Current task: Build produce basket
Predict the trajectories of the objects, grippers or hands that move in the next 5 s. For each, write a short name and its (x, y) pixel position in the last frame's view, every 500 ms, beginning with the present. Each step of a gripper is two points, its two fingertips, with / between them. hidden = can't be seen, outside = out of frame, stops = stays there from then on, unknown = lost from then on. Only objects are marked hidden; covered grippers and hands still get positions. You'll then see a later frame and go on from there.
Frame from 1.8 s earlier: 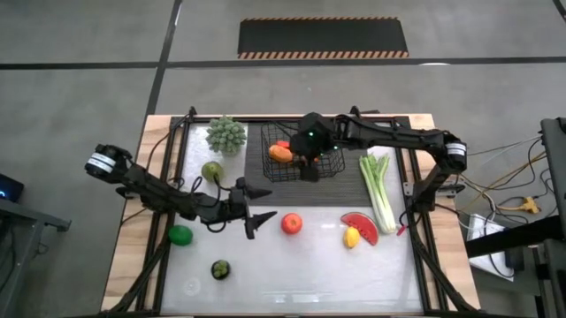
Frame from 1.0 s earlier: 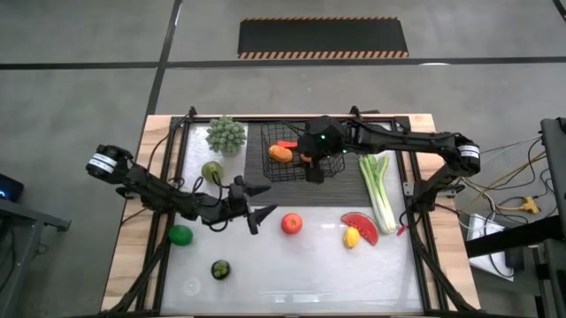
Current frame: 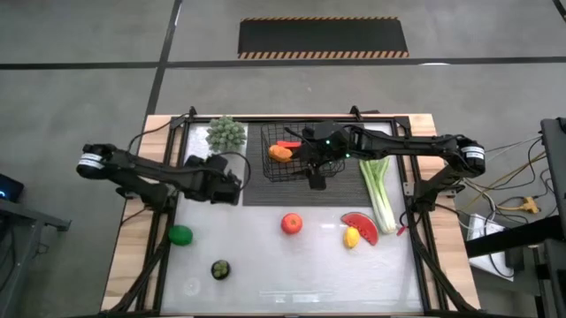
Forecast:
light green pear: hidden hidden hidden hidden (269, 183) (280, 170) (291, 158) (288, 160) (285, 163) (283, 165) (282, 167)
robot's left gripper: (213, 161)/(229, 170) (207, 161)/(223, 168) (210, 164)/(222, 169) (216, 168)/(224, 172) (254, 182)/(257, 191) (284, 156)/(285, 166) (297, 147)/(300, 155) (290, 154)/(292, 161) (288, 154)/(290, 162) (287, 152)/(291, 164) (292, 154)/(294, 168)
robot's right gripper: (292, 172)/(290, 159) (292, 172)/(291, 159) (292, 172)/(291, 159) (295, 175)/(294, 161) (314, 198)/(311, 185) (322, 205)/(318, 191) stops

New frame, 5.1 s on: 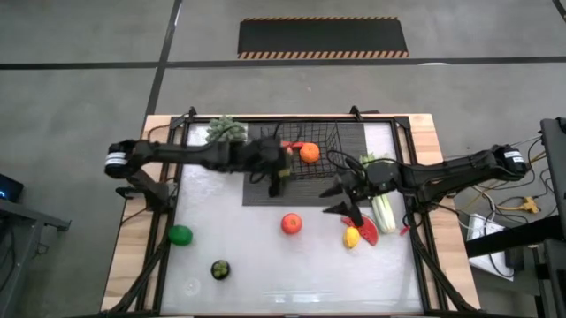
red apple: (292, 223) (292, 223) (292, 223) (291, 224) (290, 225) (289, 225) (290, 211) (297, 177) (300, 154) (298, 158) (299, 160)
robot's left gripper: (294, 162)/(295, 177) (288, 189)/(287, 206) (287, 188)/(285, 205) (282, 184)/(281, 200) (270, 183)/(270, 200) stops
robot's right gripper: (323, 211)/(320, 198) (332, 228)/(333, 219) (328, 225)/(329, 215) (306, 231)/(305, 213) (292, 232)/(292, 213) (289, 233)/(289, 218) (292, 229)/(290, 214) (305, 160)/(312, 147) (296, 158)/(302, 148) stops

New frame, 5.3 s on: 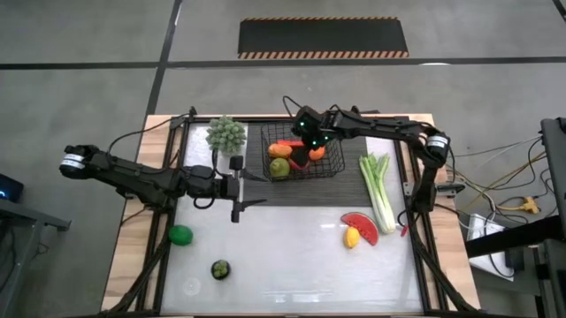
celery bunch: (378, 192) (378, 192) (378, 192) (378, 192) (378, 192) (378, 191) (382, 171) (368, 130) (344, 104) (332, 108) (323, 117)
robot's right gripper: (293, 154)/(301, 143) (300, 158)/(307, 146) (336, 172)/(347, 162) (362, 186)/(376, 177) (367, 191)/(382, 184) (371, 188)/(377, 186) (372, 172)/(374, 171) (367, 126)/(368, 126) (331, 108)/(332, 108) (324, 114)/(325, 113) (315, 134)/(315, 133)

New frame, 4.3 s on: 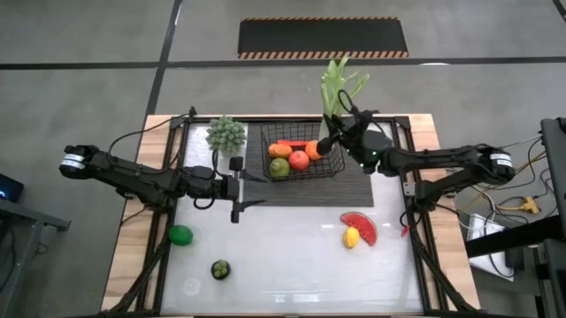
celery bunch: (335, 104) (326, 113) (317, 122) (320, 121) (323, 118) (309, 129) (308, 134) stops
robot's left gripper: (267, 183)/(266, 200) (266, 183)/(266, 200) (267, 183)/(266, 199) (266, 183)/(266, 200) (266, 183)/(266, 200) (266, 183)/(265, 200) (266, 184)/(266, 200) (263, 213)/(264, 227) (196, 219)/(196, 234) (179, 225)/(176, 240) (178, 229)/(175, 243)
robot's right gripper: (326, 113)/(327, 112) (318, 126)/(319, 125) (319, 134)/(319, 133) (321, 120)/(321, 120) (320, 122)/(321, 119) (320, 126)/(322, 117) (325, 136)/(323, 126) (323, 185)/(318, 172) (324, 198)/(318, 185) stops

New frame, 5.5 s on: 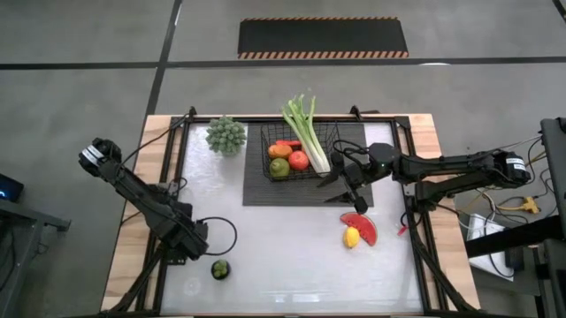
dark green avocado: hidden hidden hidden hidden hidden (279, 188) (284, 185) (288, 182) (293, 182) stops
robot's left gripper: (184, 228)/(179, 251) (182, 223)/(176, 245) (188, 228)/(184, 243) (233, 197)/(235, 214) (263, 186)/(267, 202) (278, 180)/(283, 195) (280, 177)/(285, 192) (283, 174)/(287, 189) (289, 175)/(294, 190) (289, 172)/(295, 191) (290, 175)/(295, 194)
robot's right gripper: (324, 200)/(318, 187) (325, 201)/(318, 189) (325, 202)/(319, 189) (314, 202)/(308, 189) (308, 203)/(303, 190) (305, 198)/(302, 181) (305, 191)/(303, 170) (301, 192)/(299, 171) (296, 193)/(294, 172) stops

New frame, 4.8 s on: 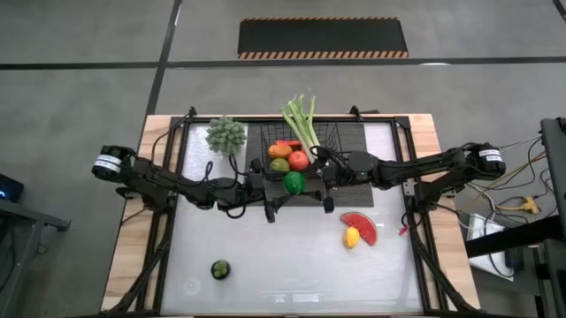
dark green avocado: (294, 183) (296, 186) (300, 176) (306, 156) (302, 160) (298, 164) stops
robot's left gripper: (289, 173)/(295, 192) (291, 176)/(296, 198) (282, 168)/(287, 193) (264, 158)/(271, 181) (255, 157)/(263, 180) stops
robot's right gripper: (296, 191)/(294, 175) (297, 194)/(295, 178) (302, 184)/(303, 169) (305, 160)/(311, 147) (297, 163)/(300, 151) (297, 166)/(302, 149) (294, 161)/(298, 145) (296, 161)/(298, 155) (296, 159)/(296, 158) (296, 159)/(296, 159) (306, 167)/(306, 167)

